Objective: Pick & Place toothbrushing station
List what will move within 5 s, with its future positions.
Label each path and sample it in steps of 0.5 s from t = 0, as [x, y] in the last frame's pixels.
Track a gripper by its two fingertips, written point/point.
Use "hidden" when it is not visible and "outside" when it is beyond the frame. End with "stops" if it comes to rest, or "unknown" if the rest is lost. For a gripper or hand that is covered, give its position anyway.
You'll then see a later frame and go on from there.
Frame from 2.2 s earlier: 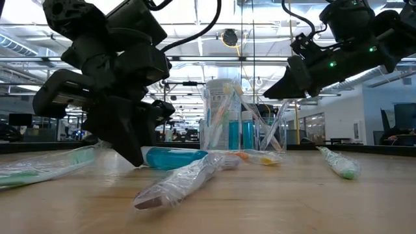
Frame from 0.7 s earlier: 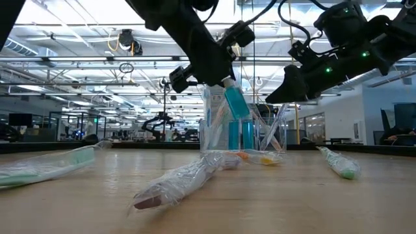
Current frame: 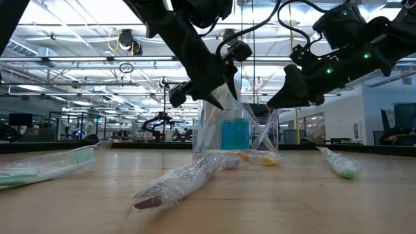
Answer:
robot's left gripper: [235, 97]/[223, 106] [240, 74]/[230, 87] [197, 45]/[196, 46] [189, 55]/[190, 55] [191, 54]/[192, 54] [187, 67]/[187, 68] [186, 68]/[187, 69] [186, 68]/[187, 69] [188, 67]/[188, 67] [196, 58]/[198, 58] [198, 55]/[200, 55]
robot's right gripper: [270, 104]/[275, 106] [268, 105]/[272, 107] [263, 75]/[265, 82] [273, 70]/[276, 83] [377, 64]/[381, 69] outside outside outside outside outside outside

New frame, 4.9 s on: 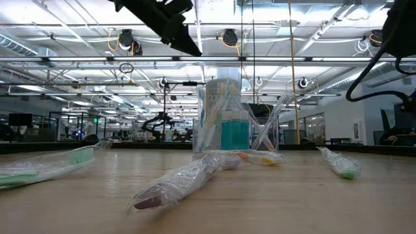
wrapped blue toothbrush: hidden hidden hidden hidden [389, 146] [305, 113] [258, 75] [256, 82] [252, 74] [247, 74] [250, 80]
robot's right gripper: outside outside outside outside [405, 143]/[405, 143] [294, 91]/[294, 91] [258, 46]/[258, 46] [263, 79]/[263, 79] [254, 57]/[254, 57] [252, 56]/[252, 56] [253, 63]/[253, 63]

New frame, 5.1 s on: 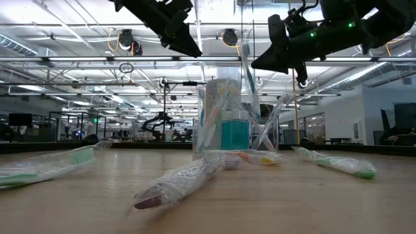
wrapped blue toothbrush: [251, 81] [263, 111] [264, 112] [262, 113] [255, 116] stops
wrapped mint green toothbrush: [44, 167] [44, 167] [44, 167] [44, 167] [44, 167] [45, 167] [47, 168] [49, 169] [119, 135] [189, 60] [207, 82]
robot's left gripper: [197, 56]/[200, 54] [197, 56]/[200, 54] [188, 67]/[190, 65] [166, 75]/[166, 72] [124, 103]/[130, 96] [104, 67]/[100, 37] [60, 151]/[62, 136] [81, 179]/[86, 173] [164, 130]/[165, 129] [202, 36]/[203, 36] [215, 67]/[215, 66]
robot's right gripper: [254, 66]/[254, 66] [264, 95]/[264, 95] [263, 98]/[265, 99] [262, 95]/[266, 98] [263, 76]/[267, 80] [261, 72]/[265, 77] [259, 67]/[261, 75] stops

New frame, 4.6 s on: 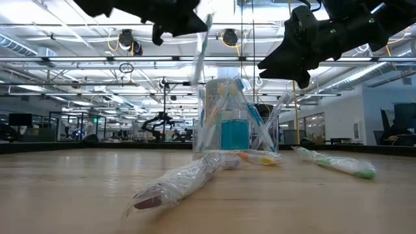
wrapped mint green toothbrush: [203, 43] [208, 92] [209, 114] stops
robot's left gripper: [205, 29]/[206, 29] [215, 78]/[215, 78] [210, 95]/[211, 95] [206, 98]/[208, 99] [198, 68]/[207, 69] [199, 64]/[208, 63] [198, 65]/[207, 65] [194, 74]/[202, 75] stops
robot's right gripper: [259, 67]/[261, 75] [260, 68]/[262, 76] [262, 73]/[264, 80] [279, 92]/[280, 101] [301, 94]/[302, 105] [265, 46]/[265, 57] [263, 82]/[266, 93] [312, 133]/[319, 146] [310, 142]/[321, 152] [301, 162]/[312, 172] [306, 169]/[308, 171]

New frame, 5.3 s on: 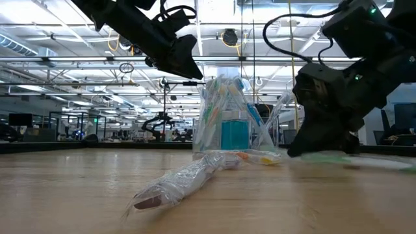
wrapped green toothbrush: [351, 161] [272, 72] [256, 92] [260, 107] stops
robot's right gripper: [292, 154]/[292, 154] [260, 57]/[260, 57] [249, 71]/[249, 71] [249, 83]/[249, 83] [259, 84]/[259, 84] [265, 97]/[265, 97] [265, 97]/[266, 96] [263, 95]/[267, 94] [272, 83]/[278, 81] [280, 94]/[282, 92] [290, 108]/[288, 107]

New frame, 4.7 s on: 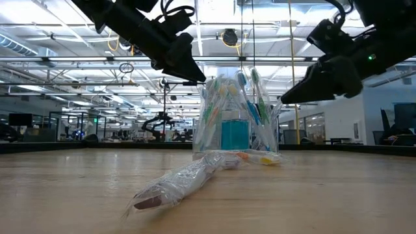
wrapped purple toothbrush: [184, 181] [184, 181] [184, 181] [184, 181] [184, 181] [184, 181] [184, 181] [184, 181] [186, 178] [189, 175] [186, 168]
robot's left gripper: [198, 79]/[204, 79] [198, 79]/[204, 79] [197, 80]/[206, 77] [199, 82]/[208, 75] [201, 81]/[211, 71] [201, 73]/[211, 56] [184, 93]/[195, 67] [195, 134]/[210, 108] [209, 160]/[221, 149] [208, 163]/[219, 161] [206, 164]/[209, 164]
robot's right gripper: [283, 99]/[283, 98] [290, 108]/[287, 107] [287, 104]/[286, 104] [287, 103]/[286, 105] [289, 106]/[287, 107] [287, 104]/[284, 103] [272, 96]/[273, 96] [274, 101]/[277, 104] [277, 105]/[279, 108] [282, 112]/[284, 114] [292, 117]/[293, 120]

